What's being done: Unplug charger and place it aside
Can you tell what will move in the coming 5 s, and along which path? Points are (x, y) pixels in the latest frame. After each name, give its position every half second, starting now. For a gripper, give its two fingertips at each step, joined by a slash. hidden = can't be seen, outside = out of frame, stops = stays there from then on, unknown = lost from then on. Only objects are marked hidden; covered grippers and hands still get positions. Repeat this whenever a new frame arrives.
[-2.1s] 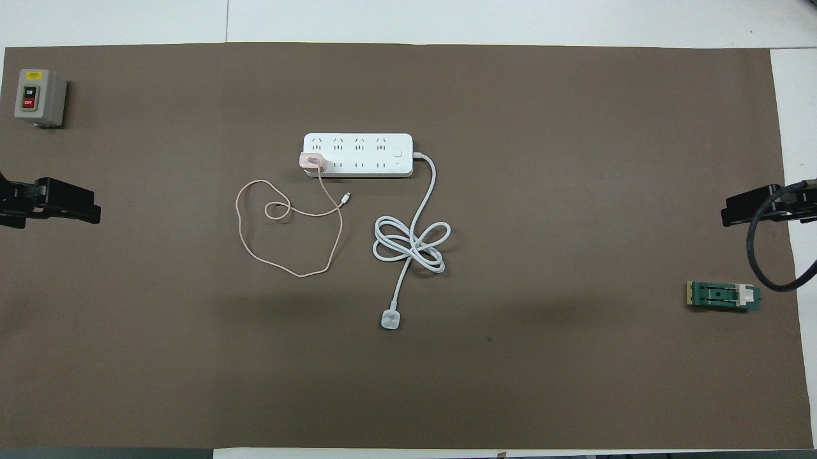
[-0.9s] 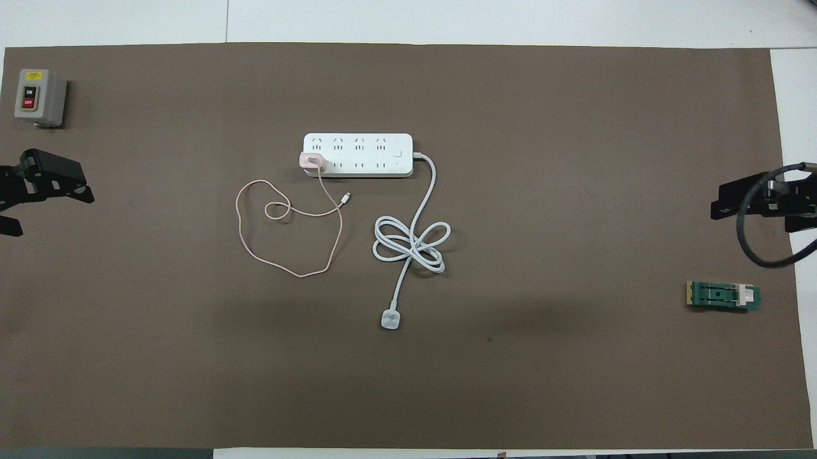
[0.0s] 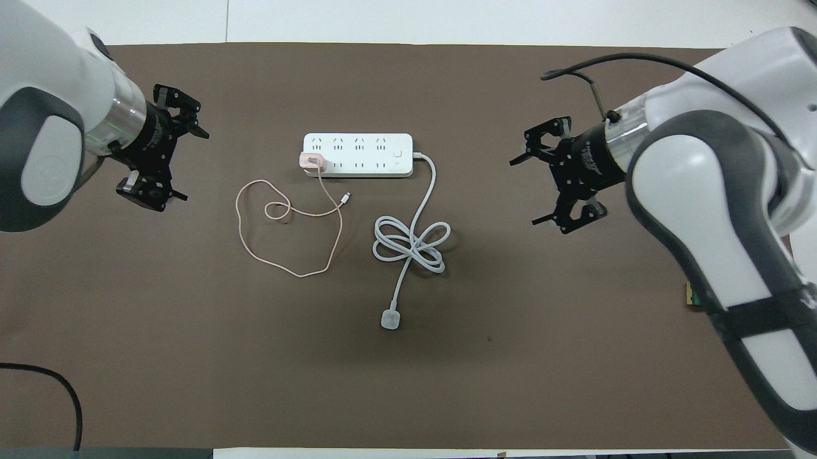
robot's left gripper: (205, 136)/(187, 193) (253, 136)/(245, 188) (279, 125)/(275, 174) (302, 126)/(300, 172) (310, 129)/(308, 173) (311, 132)/(310, 175) (311, 137)/(310, 180) (311, 151)/(311, 171) stops
robot's right gripper: (523, 216)/(505, 163) (420, 200)/(417, 153) (396, 180)/(397, 137) (397, 172)/(395, 129) (390, 172)/(388, 130) stops

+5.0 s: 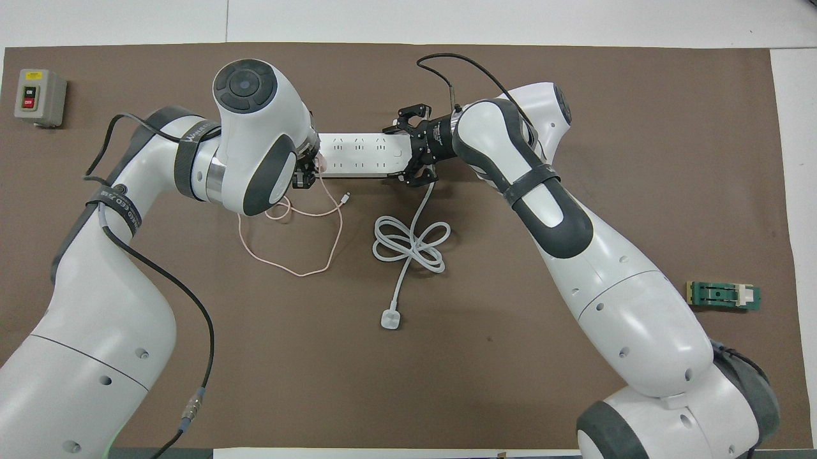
pink charger with cable: (311, 161) (311, 161) (294, 147) (289, 144) (274, 153) (227, 191) (186, 224) (184, 232) (175, 242) (171, 239) (166, 237)
robot's left gripper: (311, 155)/(311, 168) (311, 154)/(311, 168) (290, 138)/(290, 153) (289, 135)/(284, 149) (284, 149)/(271, 161) (235, 186)/(218, 193) (194, 219)/(178, 222) (183, 232)/(170, 234) (178, 241)/(166, 242) (176, 238)/(154, 239) (163, 232)/(123, 232)
robot's right gripper: (389, 174)/(385, 135) (389, 174)/(385, 135) (389, 174)/(385, 135) (385, 176)/(381, 135) (381, 177)/(377, 136) (393, 171)/(388, 128) (447, 161)/(437, 115) (531, 146)/(515, 94) (624, 153)/(588, 107) (698, 147)/(643, 124) (779, 158)/(710, 152)

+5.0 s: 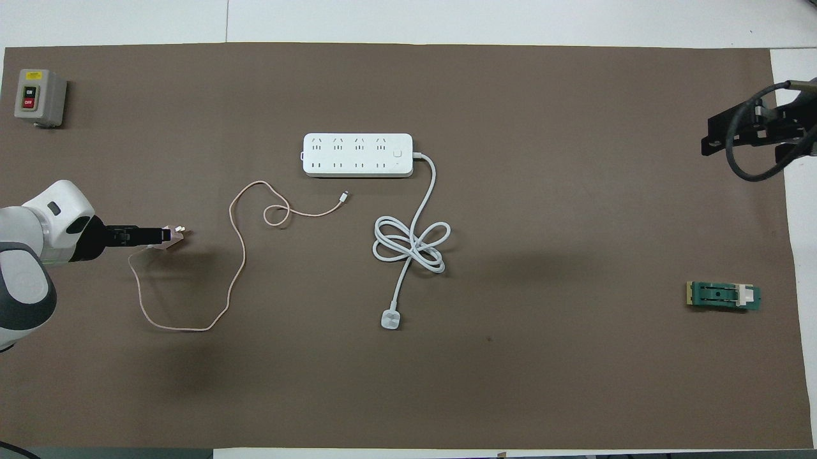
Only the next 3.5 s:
robot's left gripper: (164, 234)/(125, 234) (127, 216)/(81, 221) (62, 206)/(2, 224) (42, 206)/outside (78, 214)/(7, 227) (88, 214)/(18, 226) (95, 215)/(25, 225) (95, 218)/(25, 221)
robot's right gripper: (774, 154)/(706, 147) (791, 195)/(717, 195) (787, 206)/(714, 206) stops

